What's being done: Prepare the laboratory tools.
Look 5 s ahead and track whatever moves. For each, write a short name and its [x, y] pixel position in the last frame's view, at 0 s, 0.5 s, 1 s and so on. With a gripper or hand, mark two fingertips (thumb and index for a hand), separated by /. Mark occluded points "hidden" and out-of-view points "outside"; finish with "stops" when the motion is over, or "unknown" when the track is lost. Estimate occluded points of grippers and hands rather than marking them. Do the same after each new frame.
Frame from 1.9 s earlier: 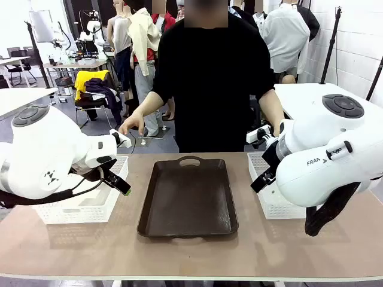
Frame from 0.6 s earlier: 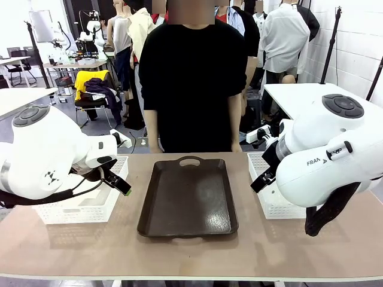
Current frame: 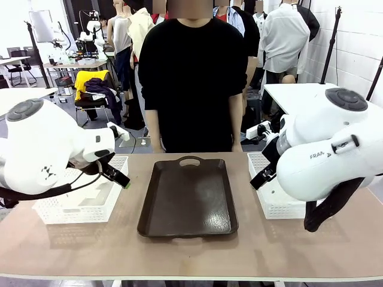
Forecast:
hand on the left: [164, 155]/[160, 163] [168, 154]/[165, 163] [168, 154]/[165, 163] [168, 155]/[165, 163] [168, 155]/[165, 163] [168, 155]/[165, 163] [171, 156]/[167, 164] [175, 155]/[172, 163] stops
hand on the right: [232, 154]/[236, 161] [236, 152]/[240, 161] [236, 152]/[240, 161] [236, 153]/[241, 161] [237, 153]/[241, 161] [237, 154]/[241, 161] [258, 149]/[265, 152] [262, 135]/[274, 144] [259, 129]/[273, 146] [257, 129]/[272, 147] [256, 128]/[269, 146]
robot's left gripper: [127, 186]/[108, 174] [121, 155]/[101, 154] [96, 135]/[89, 149] [94, 141]/[85, 155] [84, 136]/[81, 155] [60, 119]/[69, 147] [52, 104]/[67, 135] [58, 106]/[73, 137] stops
robot's right gripper: [274, 172]/[254, 186] [279, 149]/[258, 155] [299, 148]/[288, 136] [302, 152]/[292, 137] [316, 144]/[313, 121] [341, 130]/[353, 97] [338, 139]/[347, 107] [337, 141]/[339, 114] stops

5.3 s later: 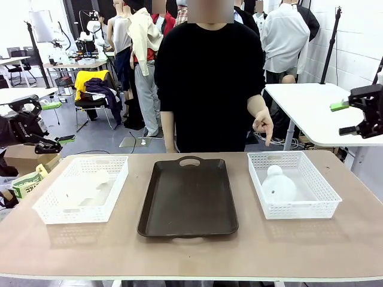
hand on the right: [254, 127]/[267, 146] [253, 127]/[265, 146] [251, 127]/[263, 145] [250, 126]/[263, 144] [252, 125]/[265, 142] [253, 139]/[264, 148] [248, 149]/[254, 156] [244, 154]/[247, 162] stops
robot's right gripper: [338, 134]/[331, 110] [316, 139]/[292, 128] [308, 153]/[282, 149] [306, 153]/[280, 148] [313, 150]/[285, 149] [302, 155]/[274, 157] [295, 160]/[269, 157] [291, 170]/[267, 167] [289, 171]/[269, 169] [286, 174]/[267, 172] [285, 177]/[266, 174]

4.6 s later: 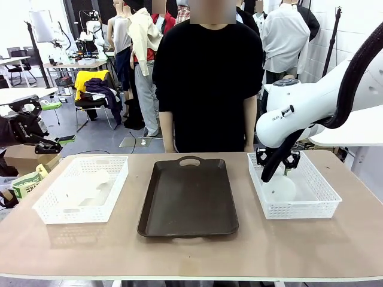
translucent white conical flask: [278, 185] [278, 185] [277, 184] [277, 184] [277, 184] [278, 184] [278, 184] [281, 177] [285, 169] [288, 161] [285, 156]
hand on the left: [177, 155]/[173, 164] [176, 155]/[172, 164] [175, 155]/[172, 164] [175, 155]/[171, 164] [175, 155]/[171, 164] [175, 155]/[171, 164] [175, 155]/[172, 163] [180, 148]/[177, 156] [185, 139]/[184, 147] [190, 130]/[191, 138] [190, 132]/[189, 140]
robot's right gripper: [285, 175]/[266, 172] [285, 177]/[266, 174] [283, 178]/[268, 176] [284, 179]/[271, 177] [285, 179]/[271, 177] [285, 179]/[271, 177] [285, 179]/[271, 177] [290, 167]/[276, 165] [297, 151]/[282, 148] [294, 145]/[278, 143] [293, 147]/[278, 144]

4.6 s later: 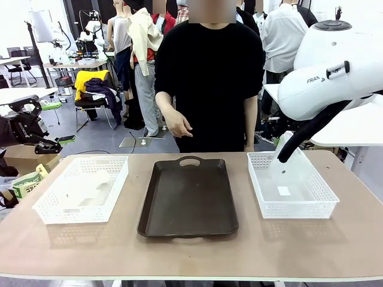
translucent white conical flask: [289, 159] [283, 155] [278, 151] [272, 148] [247, 159] [223, 169] [203, 178] stops
hand on the left: [191, 129]/[192, 136] [190, 133]/[188, 141] [188, 137]/[183, 146] [187, 141]/[179, 151] [180, 136]/[164, 139] [173, 132]/[150, 127] [167, 128]/[139, 118] [169, 130]/[139, 120] [165, 132]/[136, 122] [165, 134]/[136, 123] [159, 144]/[133, 134]
robot's right gripper: [293, 146]/[277, 144] [294, 147]/[278, 144] [293, 146]/[277, 144] [272, 133]/[256, 133] [232, 131]/[218, 133] [201, 156]/[188, 158] [201, 164]/[188, 166] stops

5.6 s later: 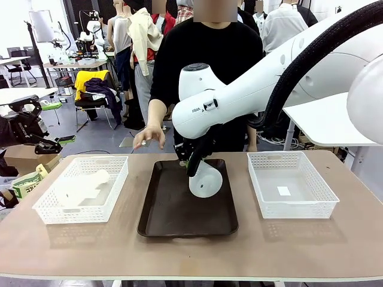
translucent white conical flask: [203, 177] [203, 177] [203, 177] [203, 176] [200, 171] [192, 158] [188, 152] [188, 149] [188, 147] [188, 150] [187, 154]
hand on the left: [162, 148]/[135, 148] [162, 153]/[143, 146] [158, 143]/[155, 158] [159, 145]/[140, 159] [150, 137]/[144, 154] [159, 149]/[155, 159] [162, 154]/[158, 162] [161, 154]/[157, 162] stops
hand on the right: [248, 153]/[251, 161] [248, 153]/[251, 161] [247, 153]/[250, 161] [245, 153]/[248, 161] [241, 153]/[244, 161] [239, 153]/[243, 161] [236, 153]/[240, 161] [233, 153]/[236, 161] [229, 154]/[233, 161] [228, 154]/[231, 161] [226, 154]/[230, 161]
robot's right gripper: [201, 164]/[189, 166] [201, 164]/[189, 166] [201, 164]/[189, 166] [201, 164]/[189, 166] [195, 157]/[182, 159] [183, 138]/[172, 140] [163, 133]/[155, 137] [168, 128]/[166, 134] [172, 129]/[170, 134] [170, 133]/[169, 139] [174, 134]/[175, 140]

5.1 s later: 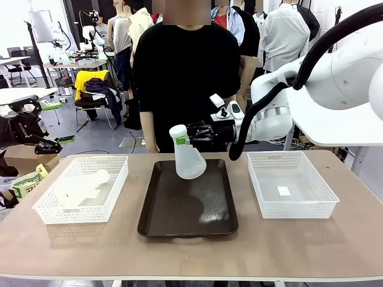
hand on the left: [158, 155]/[154, 163] [157, 155]/[154, 163] [157, 155]/[154, 163] [157, 155]/[153, 164] [157, 155]/[153, 164] [157, 156]/[153, 164] [156, 156]/[153, 164] [157, 156]/[153, 164] [159, 156]/[156, 164] [166, 154]/[162, 163] [171, 152]/[168, 161]
hand on the right: [226, 154]/[229, 161] [226, 154]/[229, 161] outside outside outside outside outside outside outside [235, 152]/[239, 160] [238, 151]/[242, 159]
robot's right gripper: [175, 133]/[177, 140] [175, 131]/[176, 139] [172, 136]/[172, 143] [173, 139]/[173, 145] [176, 138]/[175, 145] [179, 135]/[178, 145] [178, 134]/[177, 142] [179, 134]/[178, 143] [179, 135]/[178, 143] [187, 130]/[184, 138] [204, 131]/[199, 139]

